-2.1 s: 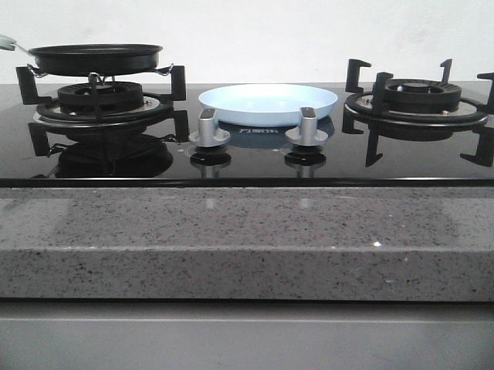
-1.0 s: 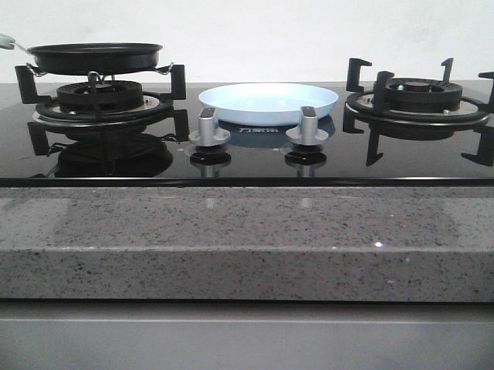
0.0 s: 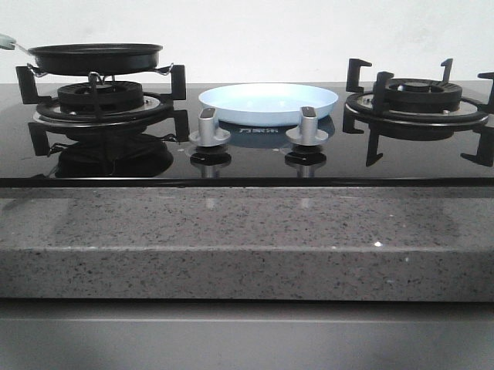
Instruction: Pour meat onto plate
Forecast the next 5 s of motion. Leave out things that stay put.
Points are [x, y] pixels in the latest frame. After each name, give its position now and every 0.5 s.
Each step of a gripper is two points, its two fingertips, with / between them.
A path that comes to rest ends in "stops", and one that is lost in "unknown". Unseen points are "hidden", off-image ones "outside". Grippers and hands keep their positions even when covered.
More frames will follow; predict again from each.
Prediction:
light blue plate: [268, 104] [268, 104] [268, 104] [268, 104] [268, 104] [267, 104] [267, 103] [262, 87] [253, 60] [246, 38] [277, 93]
robot's right gripper: outside outside outside [409, 3]/[459, 8] [340, 43]/[369, 45] [331, 71]/[354, 72] [323, 95]/[345, 96] [319, 98]/[322, 98] [313, 56]/[315, 56] [322, 17]/[325, 17] [369, 52]/[372, 52]

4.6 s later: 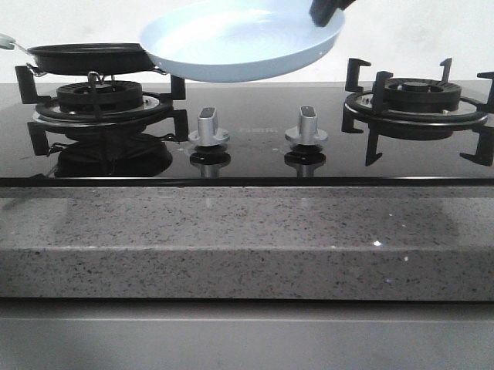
light blue plate: [242, 37] [286, 106] [287, 112] stops
black frying pan: [93, 59] [93, 59] [93, 59] [93, 59] [93, 59] [93, 59] [93, 59] [93, 59] [93, 59] [94, 58] [127, 34]
robot's left gripper: outside outside outside outside outside outside outside outside outside/[9, 16] [4, 30]/[7, 19] outside
robot's right gripper: [327, 9]/[329, 10] [372, 66]/[375, 66] [373, 74]/[375, 74] stops

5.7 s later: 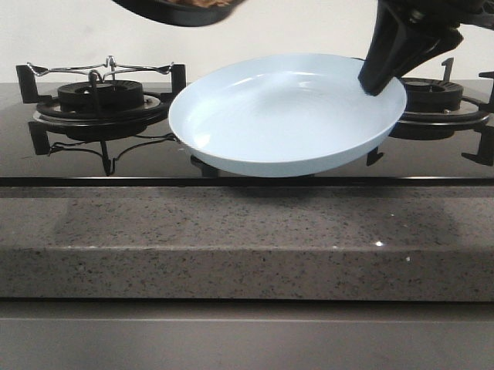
black frying pan: [174, 2] [223, 9] [233, 5] [229, 5] [217, 4] [168, 3] [128, 3] [107, 33] [100, 50] [99, 56] [99, 58]
brown meat pieces: [198, 2] [226, 31] [242, 75] [239, 126] [240, 130] stops
robot's left gripper: outside outside outside outside outside outside outside outside [11, 13]/[13, 3] [12, 38]/[23, 1] outside

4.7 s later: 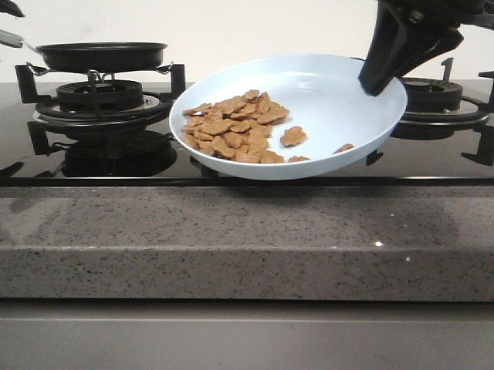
light blue plate: [288, 117] [288, 117] [288, 117] [288, 117] [283, 81] [275, 22] [270, 78] [261, 102] stops
brown meat pieces: [240, 130] [240, 130] [240, 130] [240, 130] [238, 91] [236, 27] [238, 83] [232, 102] stops
robot's left gripper: outside/[9, 1] outside outside outside outside stops
robot's right gripper: [373, 75]/[376, 75] [373, 75]/[376, 75] [373, 75]/[376, 75] [373, 75]/[376, 75] [365, 37]/[368, 38] outside [329, 53]/[331, 53] [319, 87]/[325, 88] [325, 52]/[352, 59] outside/[478, 2] outside

